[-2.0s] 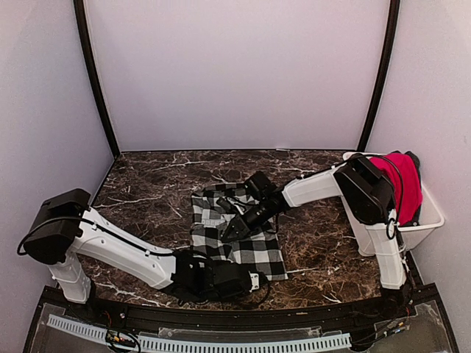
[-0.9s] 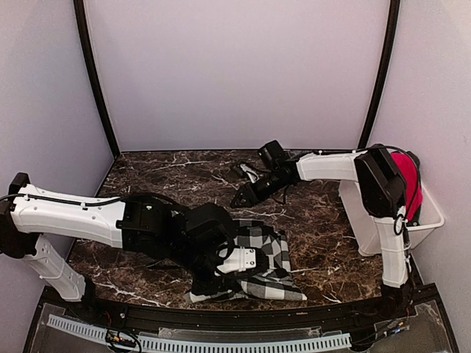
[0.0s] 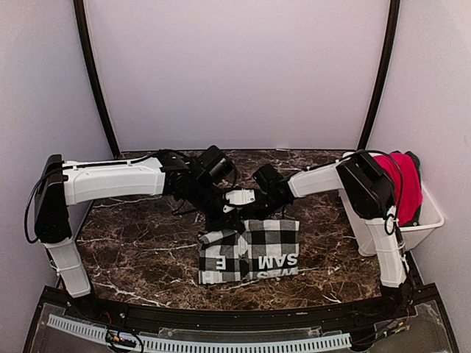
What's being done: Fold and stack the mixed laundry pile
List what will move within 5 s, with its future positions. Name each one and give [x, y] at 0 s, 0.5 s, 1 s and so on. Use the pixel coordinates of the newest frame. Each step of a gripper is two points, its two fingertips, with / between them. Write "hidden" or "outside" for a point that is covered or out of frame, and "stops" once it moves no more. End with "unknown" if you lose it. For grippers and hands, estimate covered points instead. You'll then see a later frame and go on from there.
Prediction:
black and white plaid shirt: [249, 252] [247, 246] [247, 246] [247, 246] [239, 255] [230, 270] [230, 270] [230, 270] [230, 268] [230, 262] [230, 263]
left gripper: [221, 229]/[226, 230] [220, 220]/[226, 221] [209, 218]/[207, 223] [214, 218]/[211, 222] [206, 223]/[203, 227] [201, 235]/[200, 239] [211, 240]/[213, 243] [221, 245]/[226, 247] [225, 245]/[232, 247] [220, 234]/[227, 235] [219, 233]/[225, 235]
right gripper: [241, 218]/[245, 221] [244, 212]/[248, 216] [276, 202]/[280, 205] [279, 214]/[283, 218] [273, 239]/[278, 244] [267, 257]/[272, 262] [256, 247]/[260, 252] [244, 238]/[248, 241] [240, 233]/[244, 236] [240, 226]/[244, 229] [240, 223]/[244, 227]

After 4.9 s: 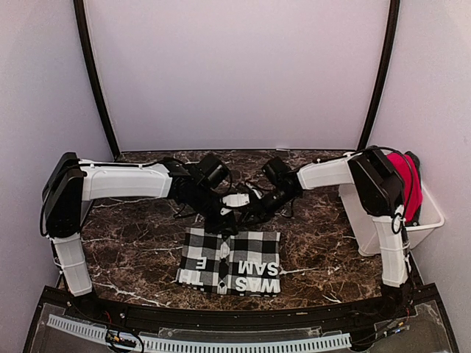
black and white plaid shirt: [230, 263] [230, 263] [230, 263] [229, 254] [224, 238] stops
left gripper: [220, 233]/[227, 235] [212, 234]/[215, 237] [204, 236]/[203, 239] [197, 232]/[194, 236] [190, 194]/[186, 199] [169, 153]/[166, 159] [211, 215]/[209, 222] [223, 231]/[220, 238] [212, 233]/[210, 239] [221, 219]/[216, 226] [217, 219]/[212, 227]
right gripper: [238, 222]/[243, 226] [252, 232]/[256, 235] [266, 241]/[270, 245] [265, 228]/[269, 232] [267, 186]/[270, 191] [272, 149]/[275, 155] [241, 218]/[245, 224] [227, 231]/[231, 237] [241, 236]/[245, 242] [230, 213]/[235, 218] [233, 215]/[237, 221]

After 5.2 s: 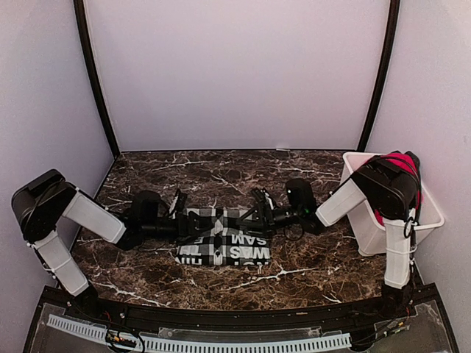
black and white plaid shirt: [224, 238] [223, 237] [227, 233] [233, 231] [233, 231] [233, 231] [233, 230] [231, 227] [231, 224] stops
left gripper: [213, 222]/[208, 231] [224, 193]/[219, 198] [212, 199]/[207, 204] [214, 202]/[210, 208] [241, 231]/[238, 238] [251, 258]/[253, 262] [254, 261]/[257, 264] [254, 253]/[257, 256] [252, 244]/[255, 247] [248, 239]/[251, 242] [244, 240]/[247, 243]
right gripper: [237, 221]/[241, 228] [225, 191]/[231, 197] [237, 200]/[242, 206] [256, 195]/[261, 200] [275, 208]/[280, 213] [279, 215]/[284, 220] [277, 216]/[282, 225] [272, 214]/[278, 231] [272, 214]/[279, 233] [269, 213]/[276, 231] [261, 212]/[265, 224]

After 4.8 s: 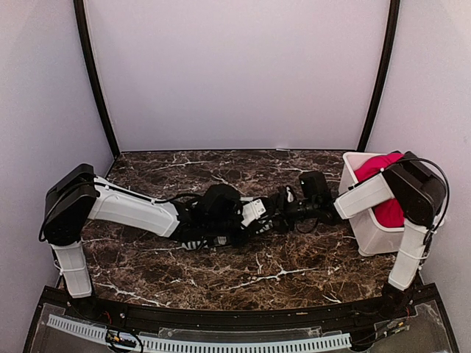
black and white plaid shirt: [230, 222] [232, 222] [230, 226] [257, 222] [306, 197] [292, 203] [252, 226] [232, 236] [228, 237] [225, 238] [224, 238]
left gripper: [244, 240]/[247, 243] [242, 241]/[245, 244] [235, 238]/[238, 241] [235, 211]/[226, 224] [226, 210]/[218, 219] [213, 205]/[206, 215] [178, 187]/[174, 195] [172, 193]/[168, 199] [187, 210]/[183, 216] [195, 215]/[192, 220] [195, 209]/[193, 214]
right gripper: [262, 210]/[266, 224] [259, 215]/[263, 223] [259, 212]/[262, 217] [282, 201]/[285, 206] [320, 177]/[323, 180] [279, 197]/[283, 198] [216, 225]/[222, 229] [211, 216]/[217, 219] [239, 237]/[244, 240] [258, 247]/[263, 251] [262, 232]/[266, 236]

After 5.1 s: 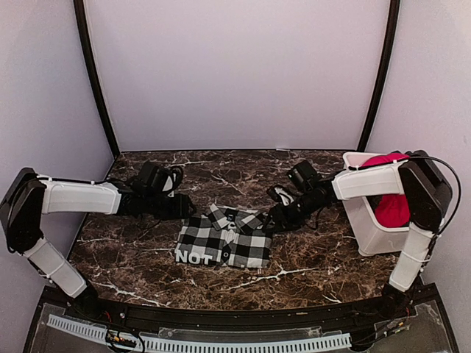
black and white plaid shirt: [224, 238] [224, 238] [221, 235] [219, 231] [224, 227] [226, 229] stops
left gripper: [196, 209]/[194, 214] [199, 220]/[197, 224] [188, 215]/[186, 219] [179, 210]/[178, 213] [183, 206]/[182, 210] [187, 215]/[185, 219] [190, 204]/[185, 211] [219, 214]/[215, 219] [241, 223]/[236, 230] stops
right gripper: [263, 227]/[267, 232] [263, 225]/[266, 229] [259, 218]/[262, 222] [257, 212]/[260, 215] [264, 208]/[267, 211] [263, 216]/[266, 220] [268, 223]/[273, 228] [263, 233]/[269, 238] [258, 239]/[264, 244] [257, 241]/[263, 246] [255, 246]/[261, 251]

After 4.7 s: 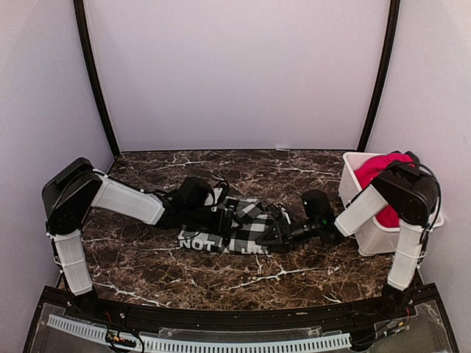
black and white plaid shirt: [227, 227] [228, 226] [228, 226] [226, 228] [227, 229] [228, 228] [228, 225] [225, 218] [226, 204] [232, 186] [227, 185]
left gripper: [242, 223]/[237, 230] [242, 222]/[237, 229] [241, 221]/[236, 229] [236, 218]/[231, 224] [227, 215]/[222, 221] [223, 231]/[218, 237] [207, 215]/[203, 221] [192, 204]/[188, 210] [182, 198]/[178, 204] [200, 190]/[197, 196] [238, 171]/[235, 177]
right gripper: [255, 240]/[261, 246] [254, 251]/[260, 256] [256, 257]/[262, 262] [266, 248]/[271, 252] [257, 233]/[263, 238] [246, 237]/[252, 243] [247, 222]/[252, 226] [228, 226]/[235, 230] [220, 219]/[226, 222] [236, 178]/[241, 182] [258, 141]/[263, 147]

